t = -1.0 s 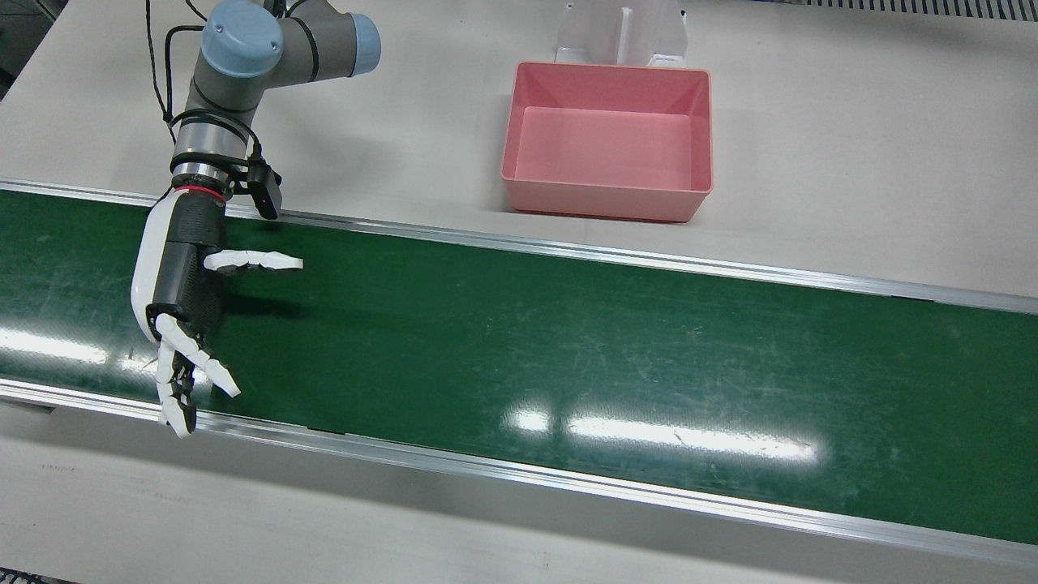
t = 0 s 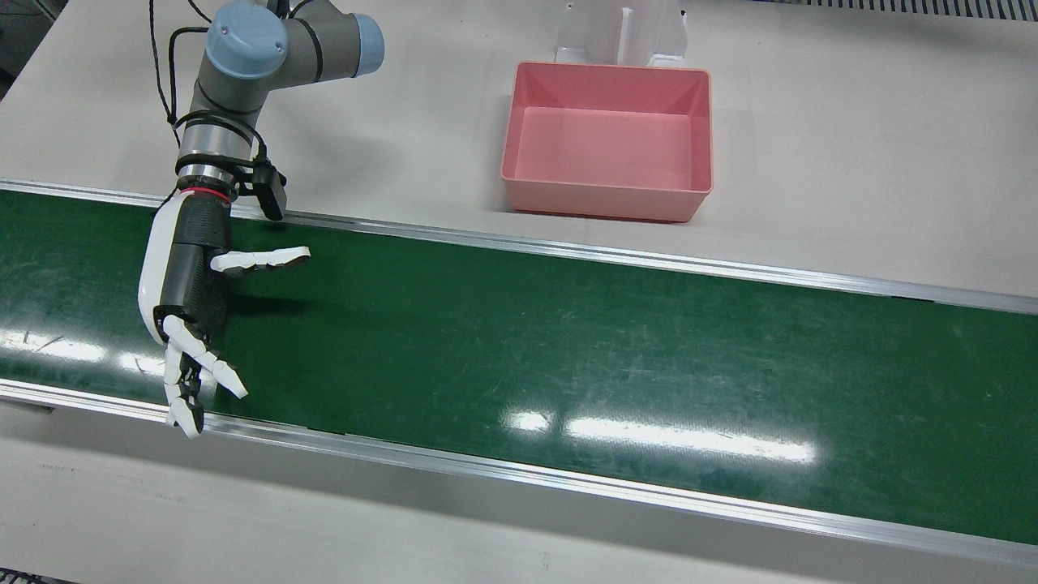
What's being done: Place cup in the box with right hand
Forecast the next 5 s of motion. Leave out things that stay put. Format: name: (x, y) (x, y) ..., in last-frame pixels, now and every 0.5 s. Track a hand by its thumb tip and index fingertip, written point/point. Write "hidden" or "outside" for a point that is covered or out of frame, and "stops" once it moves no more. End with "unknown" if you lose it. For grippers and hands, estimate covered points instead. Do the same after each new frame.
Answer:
light blue plastic cup: hidden (1017, 409) (939, 396) (848, 382) (765, 371) (658, 356) (551, 341) (446, 327) (389, 319) (332, 310) (272, 297)
five-fingered robot hand: (308, 251)/(245, 394) (307, 249)/(245, 391) (310, 259)/(247, 393) (314, 268)/(252, 393) (320, 263)/(260, 389) (323, 258)/(266, 388) (327, 254)/(272, 386) (331, 250)/(277, 384) (332, 252)/(277, 385) (329, 256)/(276, 379) (313, 271)/(267, 346)

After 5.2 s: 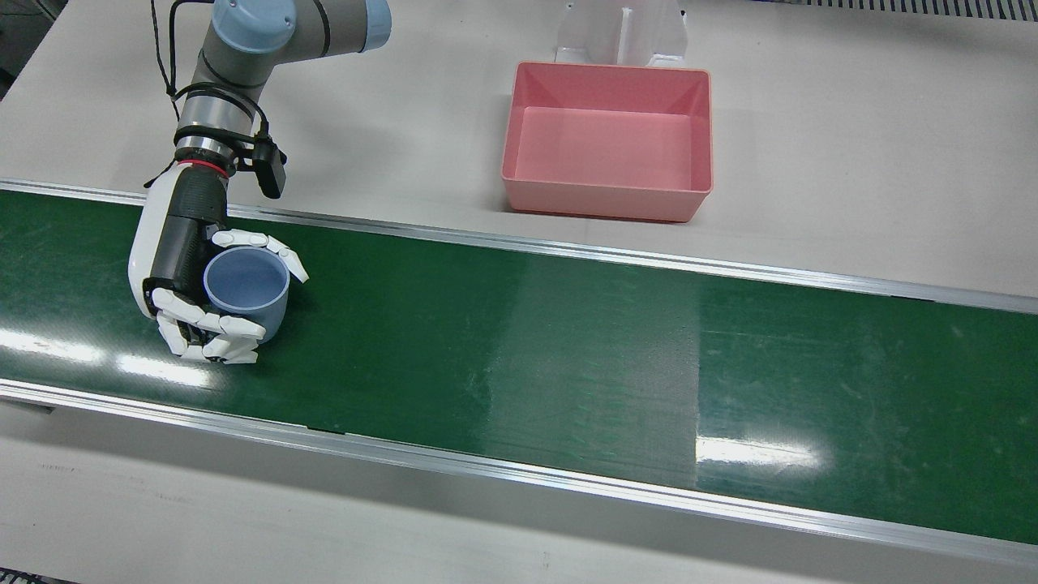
light blue plastic cup: (247, 292) (338, 185) (429, 78) (493, 46) (545, 50) (588, 53) (617, 57) (645, 140) (657, 178) stops
five-fingered robot hand: (307, 277)/(263, 333) (379, 163)/(366, 216) (451, 49)/(469, 99) (508, 15)/(537, 64) (557, 18)/(588, 68) (601, 14)/(630, 72) (633, 0)/(655, 78) (587, 0)/(614, 84) (466, 24)/(464, 134) (294, 65)/(239, 215) outside

